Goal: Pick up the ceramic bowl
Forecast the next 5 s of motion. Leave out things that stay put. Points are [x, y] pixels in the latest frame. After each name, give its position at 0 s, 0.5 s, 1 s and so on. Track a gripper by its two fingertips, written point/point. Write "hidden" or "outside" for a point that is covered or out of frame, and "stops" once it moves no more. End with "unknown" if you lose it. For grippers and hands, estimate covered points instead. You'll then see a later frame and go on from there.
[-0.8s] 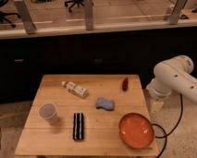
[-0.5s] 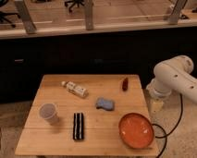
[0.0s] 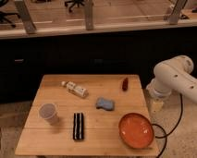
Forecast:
robot's right gripper: [152, 114]/[146, 92] [152, 114]/[146, 92] [152, 114]/[146, 92] [152, 114]/[146, 92] [151, 117]/[144, 95] [147, 121]/[139, 100] [145, 123]/[135, 102] [144, 124]/[132, 104] [142, 126]/[128, 108] [143, 129]/[127, 111] [143, 130]/[127, 113]

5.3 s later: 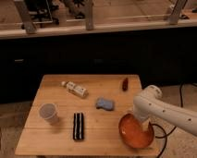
orange ceramic bowl: [136, 131] [136, 131] [136, 131] [136, 131] [137, 131] [138, 131] [142, 130] [144, 129] [142, 126] [140, 124] [138, 121]
robot's right gripper: [142, 131]/[127, 114] [143, 131]/[127, 114] [142, 130]/[127, 114] [142, 130]/[127, 114] [140, 128]/[127, 114] [139, 126]/[128, 115] [137, 124]/[130, 117] [132, 118]/[131, 116] [131, 117]/[127, 113] [127, 112]/[126, 111] [126, 110]/[125, 108]

